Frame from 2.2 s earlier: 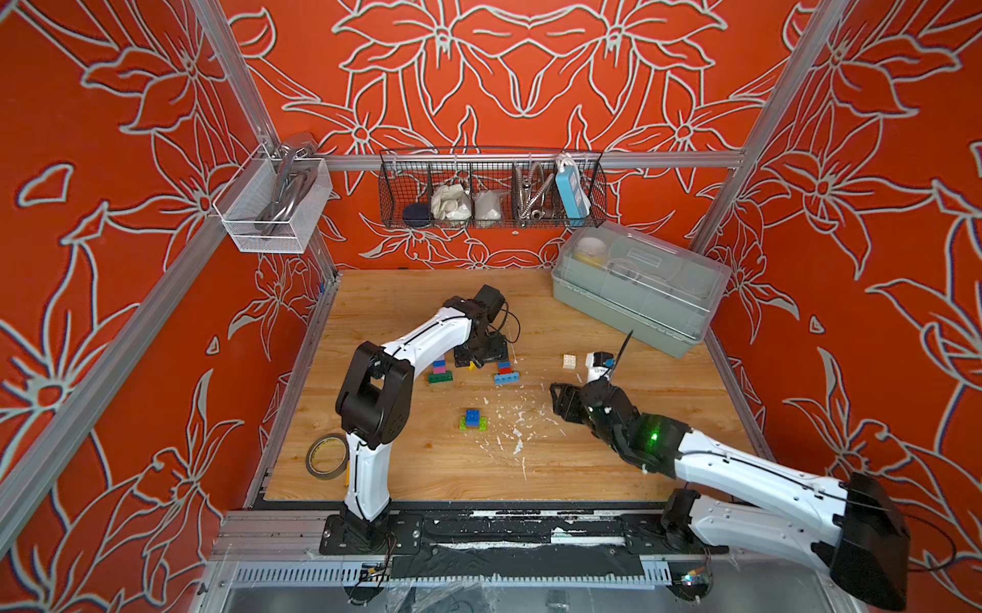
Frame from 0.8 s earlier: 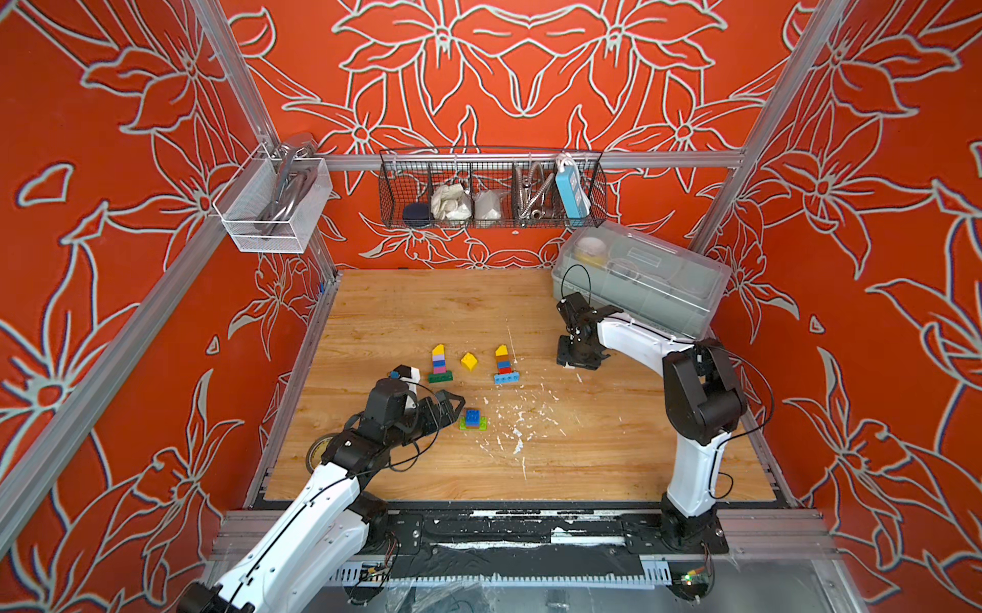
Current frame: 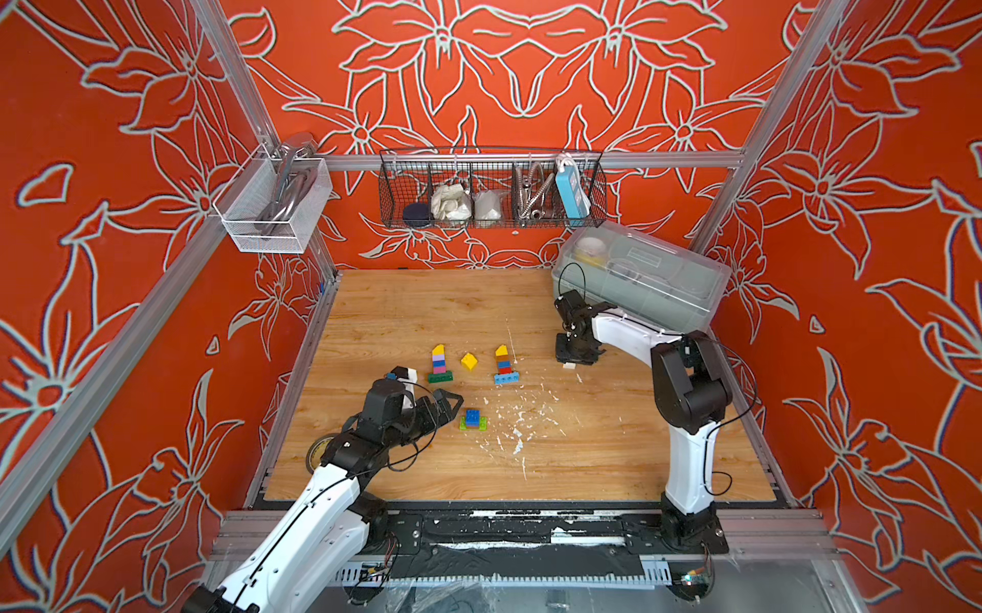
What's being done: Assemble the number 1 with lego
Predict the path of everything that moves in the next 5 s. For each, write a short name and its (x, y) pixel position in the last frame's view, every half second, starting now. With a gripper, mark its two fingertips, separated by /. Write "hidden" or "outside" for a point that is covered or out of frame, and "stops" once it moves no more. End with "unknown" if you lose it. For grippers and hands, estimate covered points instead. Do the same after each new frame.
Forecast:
robot's left gripper: (435, 416)/(462, 399) (433, 417)/(459, 399) (416, 421)/(442, 400) (402, 433)/(429, 409) (391, 438)/(420, 412) stops
robot's right gripper: (562, 359)/(578, 361) (564, 361)/(576, 363) (524, 382)/(537, 383) (477, 403)/(491, 402) (468, 409)/(481, 408) (463, 414)/(477, 413) (466, 413)/(479, 413) (467, 413)/(480, 413) (466, 414)/(480, 414) (474, 413)/(487, 412) (479, 411)/(493, 411)

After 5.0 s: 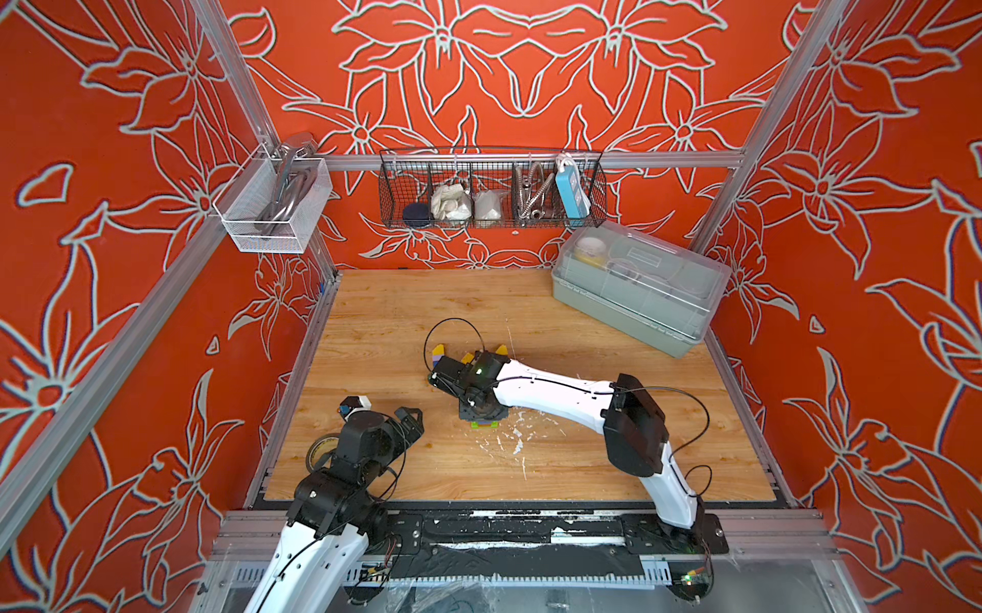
yellow lego brick: (469, 360) (469, 360) (469, 360) (469, 360) (469, 360) (469, 360) (471, 362) (474, 363) (465, 394) (456, 425) (454, 438)
robot's left gripper: (391, 438)/(420, 412) (395, 437)/(424, 411) (422, 399)/(452, 375) (462, 359)/(492, 340) (460, 372)/(481, 354) (463, 371)/(483, 352) (464, 365)/(475, 355) (467, 362)/(477, 358) (446, 411)/(458, 409) (447, 431)/(460, 429) (453, 437)/(465, 436)
robot's right gripper: (479, 411)/(493, 411) (487, 405)/(513, 403) (533, 365)/(558, 368) (536, 356)/(572, 359) (541, 351)/(577, 355) (541, 352)/(576, 356) (539, 352)/(575, 356) (540, 352)/(575, 355) (540, 353)/(575, 357) stops

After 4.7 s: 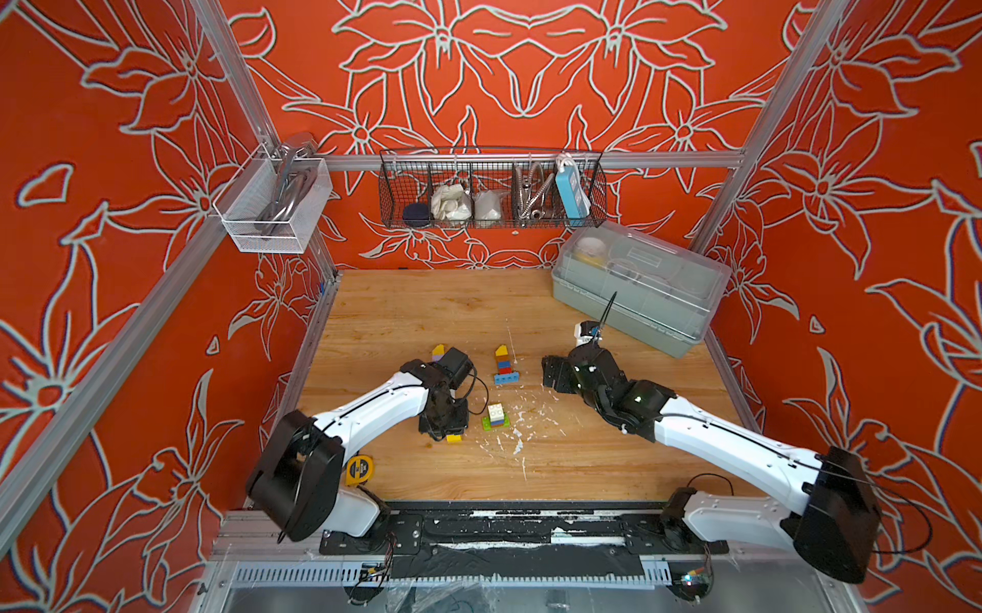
robot's left gripper: (449, 433)/(461, 431) (449, 436)/(466, 436) (443, 435)/(469, 433) (436, 458)/(462, 454) (434, 452)/(460, 448) (413, 449)/(439, 443) (425, 441)/(450, 431) (442, 434)/(465, 424) stops

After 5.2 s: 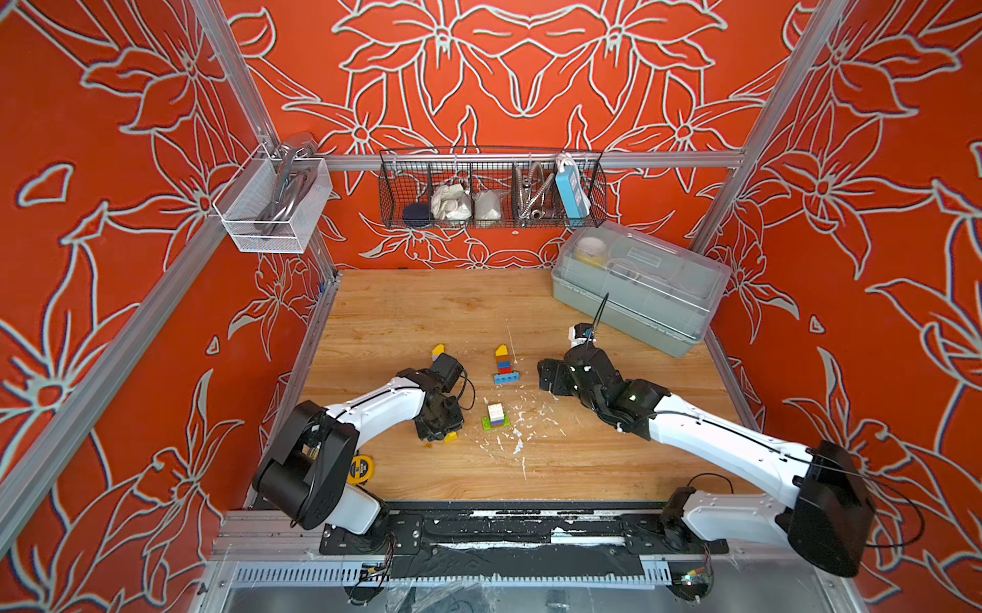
yellow lego brick: (450, 435) (445, 438) (464, 423) (483, 408) (494, 408) (496, 409) (496, 410) (495, 412) (493, 412) hidden hidden
robot's left gripper: (443, 435)/(457, 428) (438, 435)/(450, 431) (440, 408)/(453, 405) (478, 404)/(490, 402) (490, 404)/(502, 402) (491, 404)/(503, 403) (489, 406)/(501, 404) (489, 406)/(502, 405) (488, 408)/(500, 405) (484, 408)/(496, 404) (478, 411)/(490, 407)
robot's right gripper: (539, 364)/(573, 366) (539, 364)/(573, 366) (547, 359)/(585, 364) (559, 366)/(595, 375) (556, 366)/(593, 375) stops

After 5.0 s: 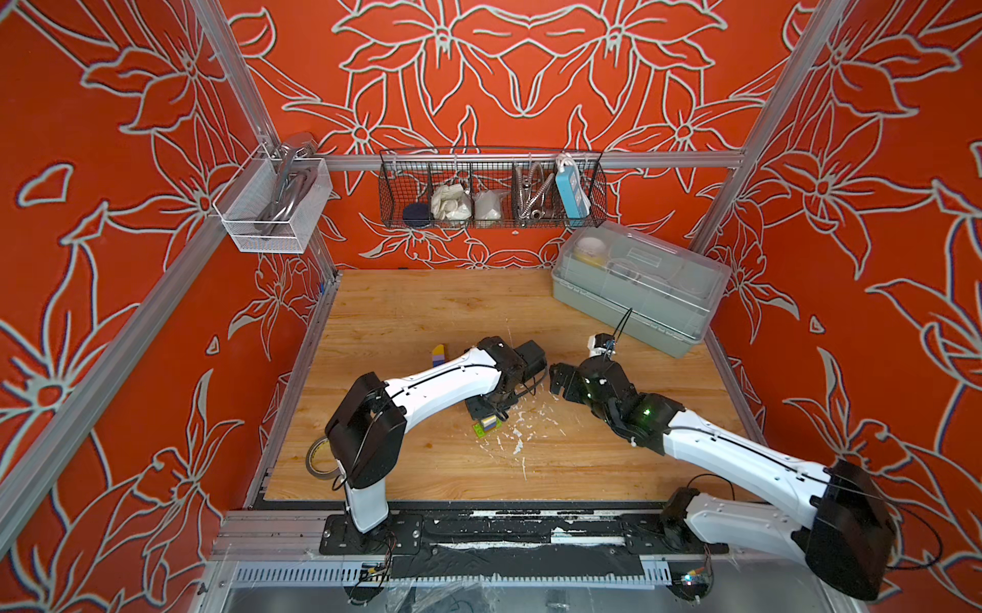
robot's left gripper: (478, 411)/(490, 407) (473, 411)/(485, 405) (430, 422)/(441, 413) (432, 445)/(442, 437) (430, 451)/(446, 437) (433, 452)/(451, 436) (434, 453)/(450, 438) (430, 454)/(446, 442) (429, 453)/(444, 443) (432, 443)/(443, 436) (446, 421)/(458, 414)

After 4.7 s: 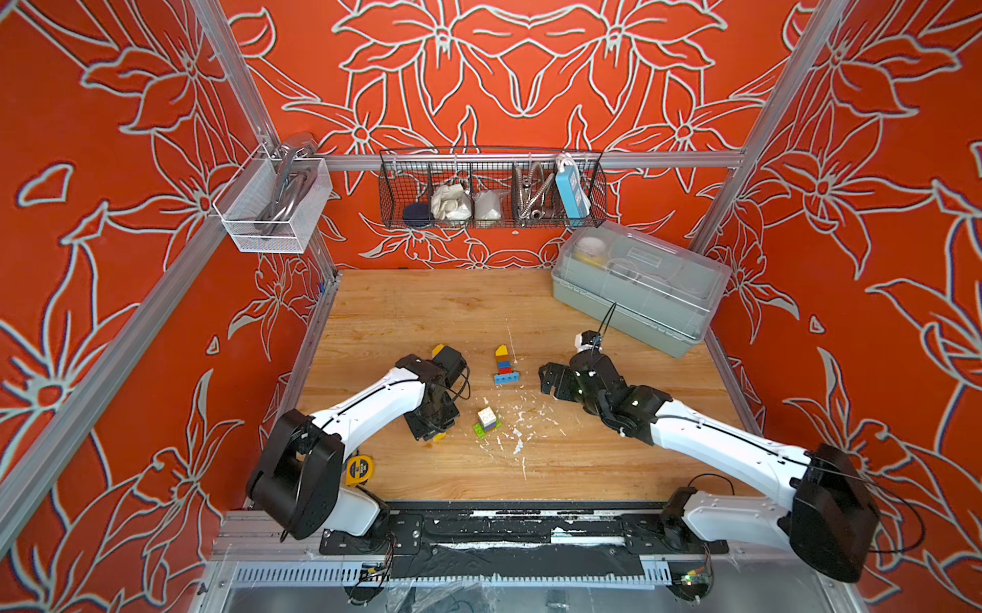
yellow lego brick: (437, 435) hidden hidden (486, 414) stops
robot's left gripper: (431, 435)/(443, 428) (460, 415)/(472, 408) (472, 412)/(484, 406) (481, 412)/(492, 405) (481, 411)/(492, 404) (484, 415)/(496, 409) stops

